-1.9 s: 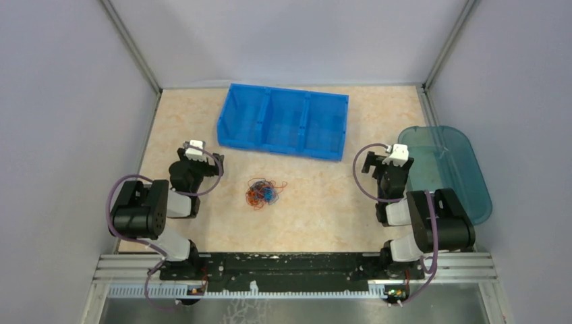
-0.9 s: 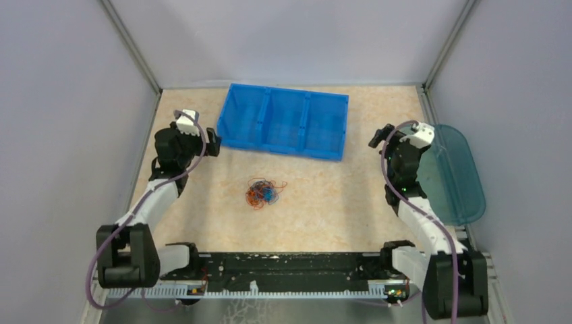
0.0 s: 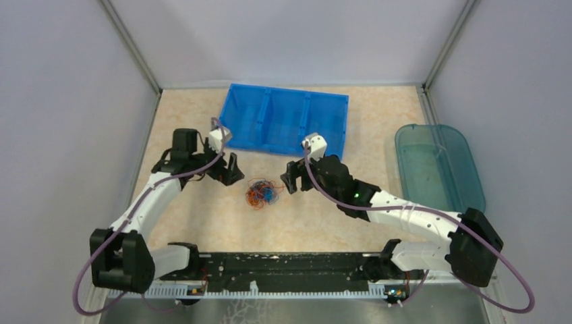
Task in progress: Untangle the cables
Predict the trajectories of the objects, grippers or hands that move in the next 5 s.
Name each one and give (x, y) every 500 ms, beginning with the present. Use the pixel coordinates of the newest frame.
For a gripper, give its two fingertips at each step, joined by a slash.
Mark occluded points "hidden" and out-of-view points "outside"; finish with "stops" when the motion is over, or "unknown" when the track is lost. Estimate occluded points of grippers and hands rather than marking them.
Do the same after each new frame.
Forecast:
tangled cable bundle: (263, 192) (263, 192) (263, 192) (262, 192) (256, 190) (250, 181) (252, 182) (248, 181) (259, 201) (247, 188) (240, 185)
thin orange cable: (265, 192) (265, 192) (265, 192) (264, 191) (259, 186) (253, 178) (253, 178) (250, 176) (253, 171) (244, 152) (241, 146)
thin orange cable: (258, 195) (258, 195) (258, 195) (258, 195) (252, 191) (247, 181) (248, 182) (244, 181) (258, 201) (246, 189) (240, 187)
robot's left gripper: (228, 165)/(244, 176) (246, 174)/(256, 182) (252, 175)/(258, 180) (255, 178)/(255, 178) (254, 167)/(254, 167) (253, 167)/(253, 167) (254, 166)/(254, 166) (254, 159)/(254, 159) (248, 141)/(248, 141) (236, 117)/(236, 117) (232, 113)/(232, 113)
robot's right gripper: (282, 175)/(301, 165) (290, 177)/(310, 168) (292, 179)/(309, 171) (292, 180)/(307, 173) (271, 173)/(289, 164) (254, 170)/(269, 157) (253, 167)/(267, 155) (237, 168)/(251, 157) (246, 177)/(260, 168) (258, 186)/(273, 179) (250, 178)/(264, 165)

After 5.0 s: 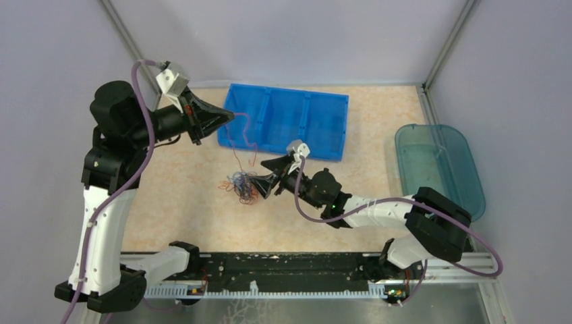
tangled cable bundle: (241, 186) (260, 204) (241, 190) (246, 198) (248, 206) stops
thin orange cable: (241, 148) (243, 149) (238, 140) (237, 130) (231, 114) (193, 69) (169, 94) (219, 87) (227, 96) (232, 79) (236, 84)
thin orange cable: (241, 189) (261, 208) (241, 193) (246, 203) (247, 210) stops
robot's left gripper: (234, 114)/(234, 114) (235, 117)/(235, 117) (229, 106)/(229, 106) (226, 95)/(226, 95) (208, 65)/(208, 65) (121, 8)/(121, 8) (104, 8)/(104, 8) (185, 39)/(185, 39) (211, 42)/(211, 42) (213, 30)/(213, 30) (222, 31)/(222, 31)
robot's right gripper: (247, 176)/(260, 162) (228, 178)/(234, 168) (232, 186)/(236, 181) (235, 188)/(239, 183) (242, 195)/(248, 190) (249, 200)/(256, 193) (250, 199)/(262, 189) (259, 174)/(275, 162) (285, 154)/(304, 147) (287, 156)/(306, 151) (288, 158)/(308, 153)

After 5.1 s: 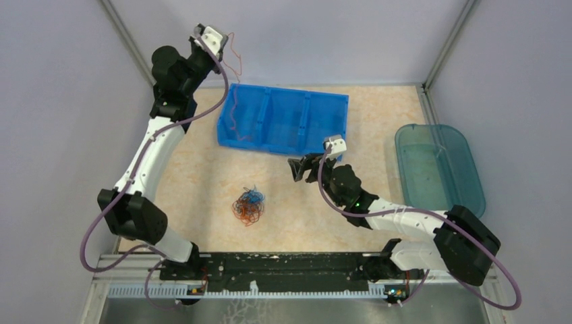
thin orange cable: (237, 92) (239, 107) (240, 120) stops
robot's left gripper: (226, 37)/(226, 37) (236, 64)/(236, 64) (236, 91)/(236, 91) (233, 88)/(249, 101) (229, 106)/(246, 125) (234, 176)/(240, 193) (233, 199)/(236, 213) (234, 197)/(235, 204) (232, 193)/(234, 207) (233, 193)/(235, 204) (236, 198)/(236, 199)
robot's right gripper: (290, 158)/(309, 153) (294, 156)/(313, 152) (293, 158)/(311, 154) (290, 163)/(307, 158) (275, 171)/(290, 164) (266, 189)/(276, 182) (268, 187)/(279, 180) stops

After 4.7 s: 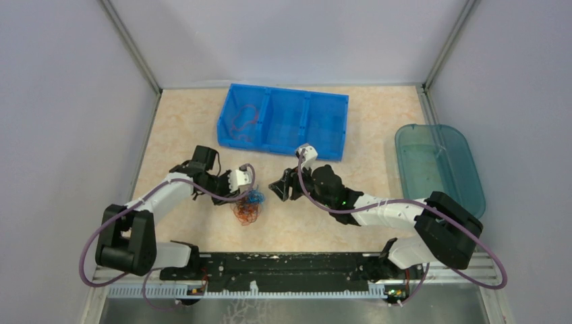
thin orange cable: (247, 209) (246, 209) (245, 209) (246, 209) (246, 209) (246, 209) (246, 209) (246, 209) (243, 207) (244, 198) (249, 187)
robot's left gripper: (234, 194)/(235, 201) (236, 198)/(236, 198) (237, 189)/(237, 190) (230, 199)/(234, 209) (234, 194)/(237, 201) (234, 199)/(235, 203) (234, 196)/(236, 200) (236, 197)/(238, 200) (236, 196)/(236, 196) (238, 181)/(238, 181) (241, 170)/(241, 170)
robot's right gripper: (269, 185)/(280, 179) (257, 187)/(270, 180) (242, 197)/(254, 187) (247, 195)/(253, 191) (256, 197)/(261, 194) (256, 196)/(261, 193) (256, 195)/(261, 192) (256, 194)/(261, 191) (258, 193)/(263, 190) (254, 181)/(266, 172) (246, 180)/(256, 165)

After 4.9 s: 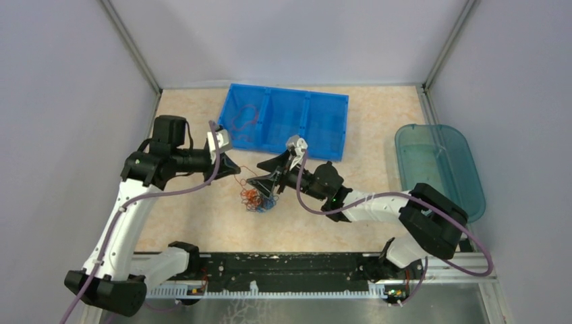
tangled cable bundle: (258, 199) (260, 205) (256, 212) (254, 221) (256, 230) stops
thin orange cable: (248, 187) (252, 184) (249, 168) (246, 148) (247, 122) (241, 117) (249, 112) stops
robot's left gripper: (241, 171)/(241, 171) (242, 163)/(242, 163) (245, 147)/(245, 147) (236, 110)/(236, 110) (219, 81)/(219, 81) (224, 85)/(224, 85) (238, 89)/(238, 89) (236, 90)/(236, 90) (225, 79)/(242, 96) (219, 87)/(237, 107) (219, 98)/(236, 120)
robot's right gripper: (247, 179)/(256, 165) (235, 187)/(242, 171) (225, 195)/(229, 184) (235, 202)/(239, 194) (241, 202)/(248, 192) (244, 195)/(254, 180) (259, 184)/(273, 173) (278, 182)/(293, 171) (274, 193)/(287, 180) (259, 234)/(263, 219) (263, 250)/(267, 238)

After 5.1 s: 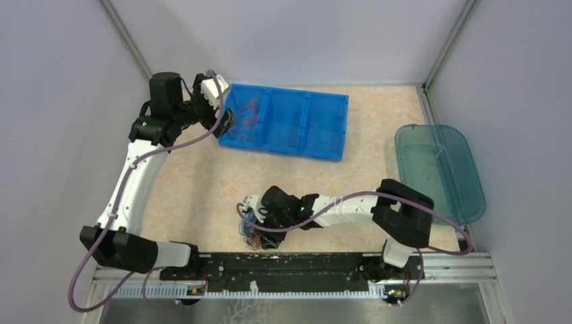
tangled cable bundle: (255, 230) (263, 215) (270, 208) (275, 217) (276, 221) (273, 219) (279, 211) (271, 209) (261, 208) (254, 203) (257, 205)
robot's left gripper: (219, 99)/(236, 120) (219, 102)/(237, 123) (235, 142)/(244, 166) (241, 175)/(245, 197) (239, 169)/(244, 192) (239, 167)/(244, 193) (238, 162)/(245, 188) (240, 163)/(245, 188) (249, 174)/(250, 196) stops
robot's right gripper: (263, 247)/(266, 239) (267, 213)/(267, 213) (261, 194)/(262, 193) (269, 198)/(274, 191) (293, 234)/(302, 228) (288, 225)/(289, 225) (282, 202)/(282, 202) (272, 194)/(272, 193) (259, 191)/(259, 191) stops

